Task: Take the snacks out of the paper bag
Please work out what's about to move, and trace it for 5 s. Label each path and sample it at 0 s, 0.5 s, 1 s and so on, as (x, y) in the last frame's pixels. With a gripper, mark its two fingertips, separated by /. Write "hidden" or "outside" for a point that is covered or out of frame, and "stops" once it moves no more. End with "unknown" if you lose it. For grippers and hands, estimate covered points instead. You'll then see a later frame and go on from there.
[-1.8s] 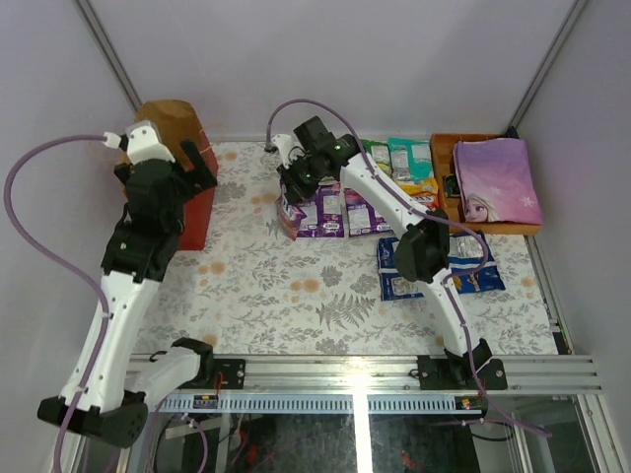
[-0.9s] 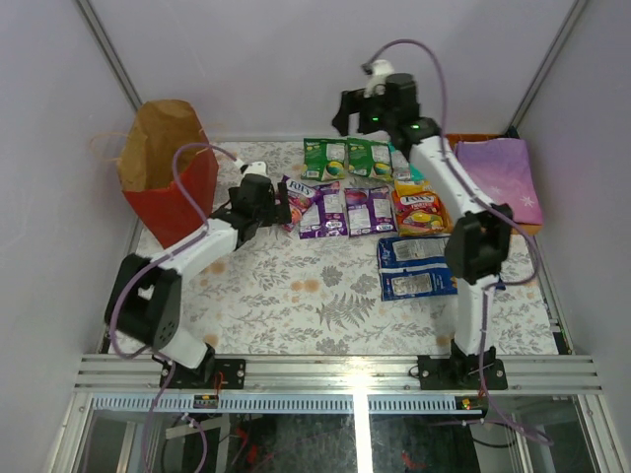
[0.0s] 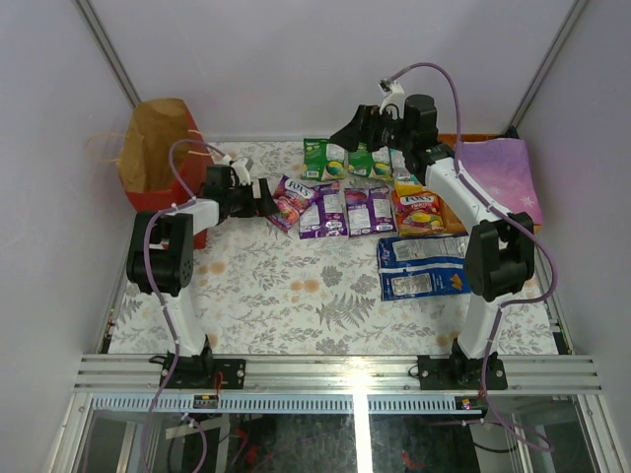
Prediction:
red paper bag: (165, 173) (162, 175) (157, 180) (148, 185) (144, 185) (137, 190) (124, 212) stops
pink and purple Fox's candy packet: (290, 203) (290, 203) (290, 203) (290, 203) (290, 203) (286, 211) (282, 232) (271, 221) (269, 218) (271, 216) (273, 212)
robot's left gripper: (255, 209)/(278, 208) (250, 213)/(272, 208) (252, 232)/(265, 225) (252, 216)/(266, 205) (259, 204)/(264, 199) (258, 214)/(258, 214) (255, 239)/(255, 239) (242, 229)/(242, 229) (245, 230)/(245, 230) (247, 229)/(247, 229) (247, 217)/(256, 190)
robot's right gripper: (330, 138)/(349, 136) (327, 141)/(343, 140) (323, 144)/(338, 144) (296, 166)/(312, 164) (297, 165)/(313, 163) (296, 167)/(312, 165) (271, 193)/(280, 190) (260, 204)/(264, 206) (257, 208)/(264, 210) (261, 210)/(270, 212) (264, 197)/(273, 199)

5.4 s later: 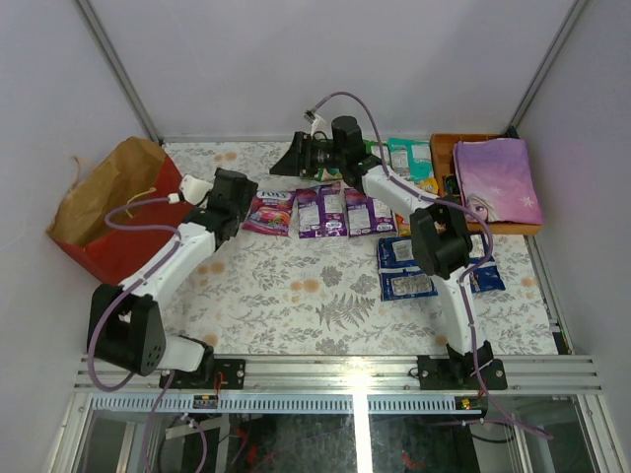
red paper bag: (123, 214) (125, 214) (126, 213) (126, 213) (126, 213) (126, 213) (126, 213) (126, 213) (126, 213) (126, 213) (137, 212)
pink and purple Fox's candy packet: (270, 212) (270, 212) (270, 212) (270, 212) (270, 212) (271, 212) (280, 212) stops
robot's left gripper: (237, 217)/(250, 186) (220, 246)/(245, 221) (207, 206)/(243, 194) (155, 210)/(198, 198) (145, 206)/(185, 194) (148, 201)/(188, 190) (154, 200)/(193, 189) (158, 200)/(197, 188) (160, 200)/(197, 190) (160, 201)/(196, 190) (183, 186)/(187, 185)
robot's right gripper: (270, 172)/(279, 173) (273, 177)/(283, 179) (273, 177)/(282, 178) (274, 176)/(284, 178) (238, 213)/(256, 203) (253, 231)/(270, 208) (265, 232)/(282, 209) (272, 236)/(285, 214) (284, 192)/(289, 189) (288, 216)/(288, 216) (291, 208)/(291, 208)

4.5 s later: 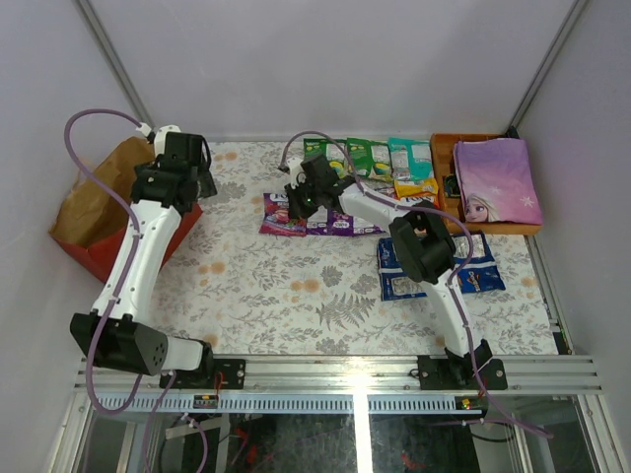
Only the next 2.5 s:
red paper bag: (126, 213) (138, 212) (153, 203) (193, 180) (208, 169) (218, 161)
robot's left gripper: (161, 201)/(197, 190) (184, 185)/(186, 185) (194, 156)/(194, 156) (219, 120)/(219, 120) (251, 111)/(251, 111) (237, 96)/(271, 101)
robot's right gripper: (288, 217)/(288, 217) (291, 206)/(291, 206) (305, 163)/(305, 163) (306, 172)/(307, 172) (307, 171)/(308, 170) (305, 170)/(327, 160)

